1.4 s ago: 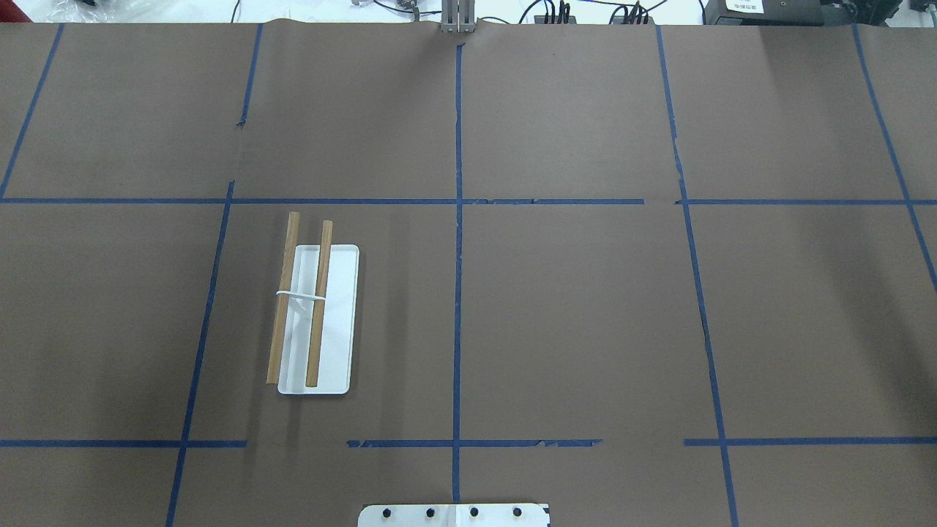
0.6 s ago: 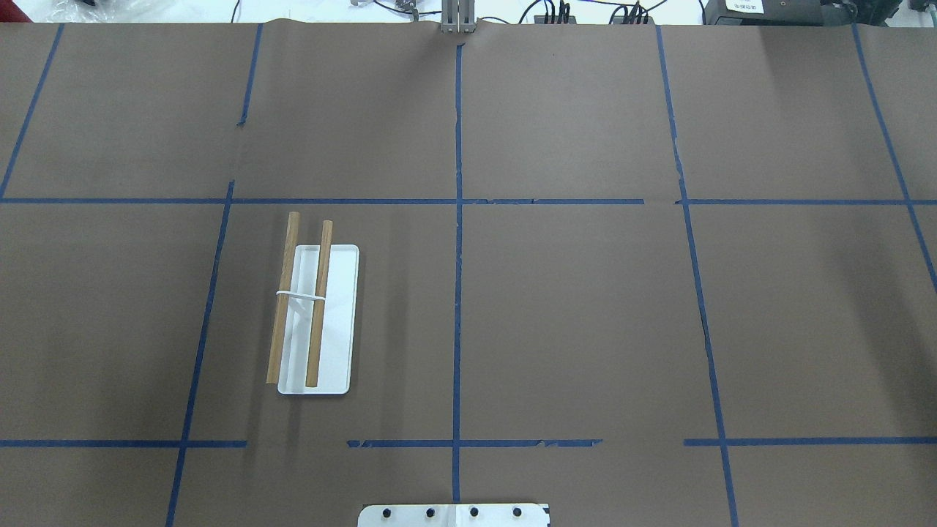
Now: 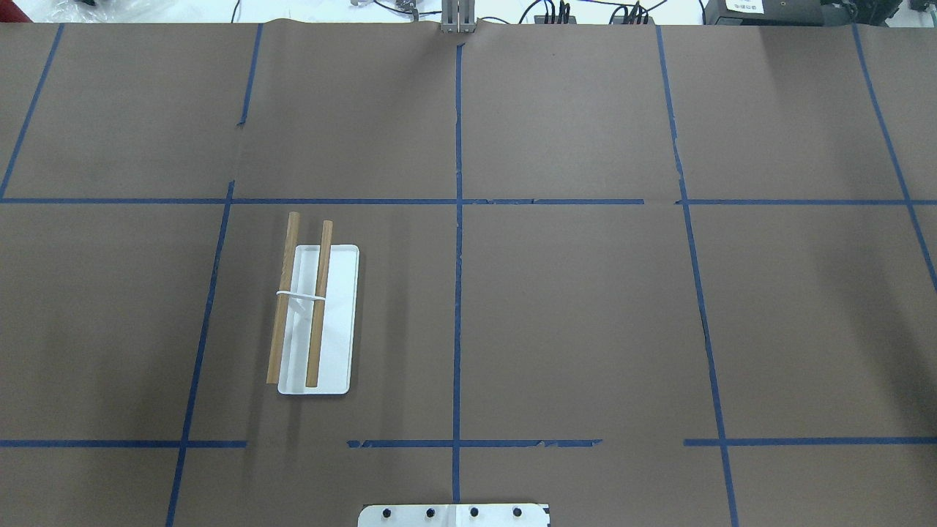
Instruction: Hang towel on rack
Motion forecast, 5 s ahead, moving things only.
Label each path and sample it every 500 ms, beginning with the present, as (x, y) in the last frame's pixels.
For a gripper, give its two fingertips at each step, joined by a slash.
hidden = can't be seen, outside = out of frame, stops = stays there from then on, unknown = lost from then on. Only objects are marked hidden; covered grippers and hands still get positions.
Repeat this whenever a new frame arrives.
purple towel: hidden hidden hidden hidden hidden hidden hidden (785, 242) (658, 210) (586, 194) (553, 198)
robot's left gripper: outside outside outside outside outside outside outside outside/(36, 166) (174, 168)/(218, 143) (307, 195)/(353, 149) (381, 233)/(426, 179)
robot's right gripper: outside outside outside outside outside outside outside (883, 178)/(883, 178) (723, 135)/(723, 136) (621, 118)/(622, 118) (592, 118)/(592, 119)

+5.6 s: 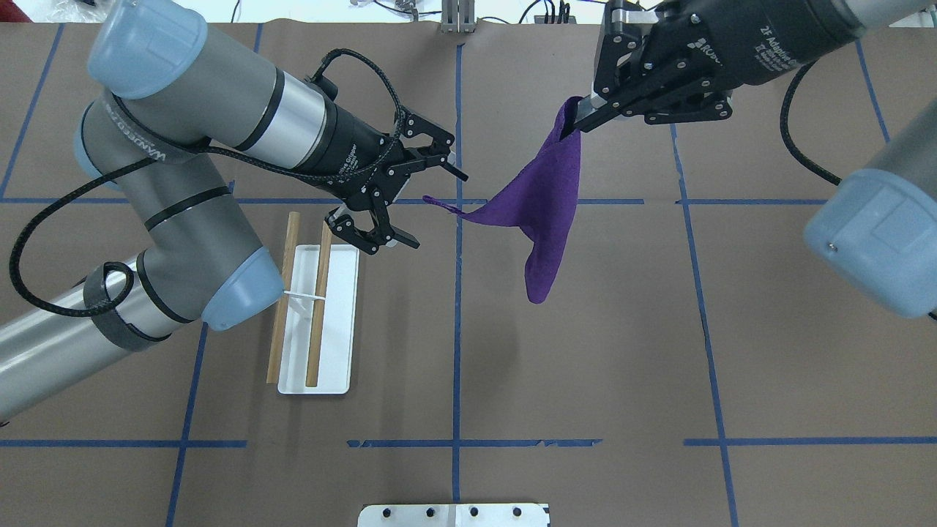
purple towel: (537, 202) (537, 206) (537, 205) (538, 208) (496, 243) (454, 280) (407, 276) (375, 273) (354, 270) (333, 267) (324, 265)
robot's left gripper: (418, 239)/(462, 179) (433, 244)/(477, 182) (456, 252)/(495, 197) (484, 231)/(488, 226) (487, 223)/(488, 222) (474, 214)/(474, 213) (387, 209)/(387, 208) (242, 228)/(243, 228) (171, 245)/(172, 244) (164, 251)/(166, 250) (138, 264)/(170, 238)
robot's right gripper: (578, 121)/(578, 121) (573, 121)/(573, 121) (572, 122)/(572, 122) (574, 123)/(574, 123) (570, 125)/(585, 134) (589, 96)/(659, 137) (696, 92)/(760, 127) (751, 104)/(815, 123) (783, 124)/(847, 137) (795, 130)/(860, 142) (806, 124)/(871, 136)

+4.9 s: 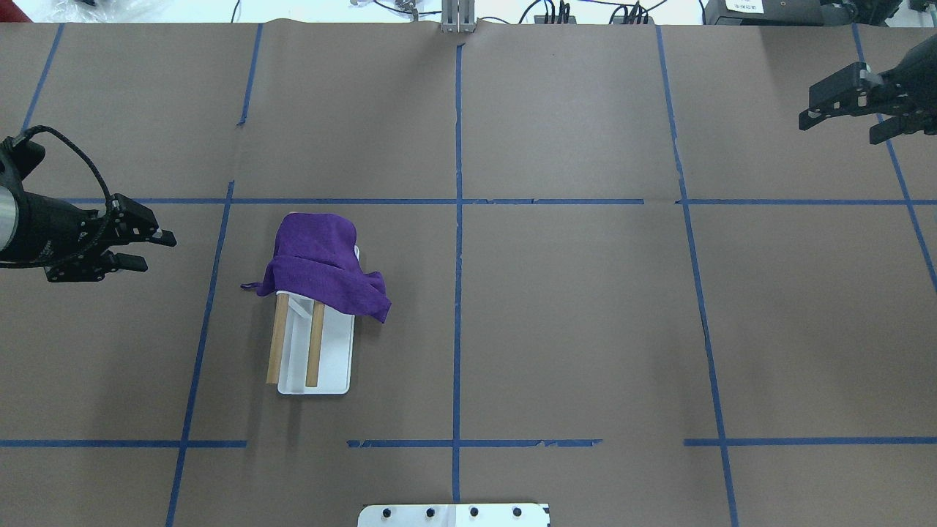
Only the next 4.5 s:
robot's left gripper: (151, 261)/(170, 245) (61, 231)/(110, 214) outside outside outside outside outside outside outside outside
robot's right gripper: (802, 125)/(867, 137) (832, 122)/(898, 129) (921, 167)/outside outside outside outside outside outside outside outside

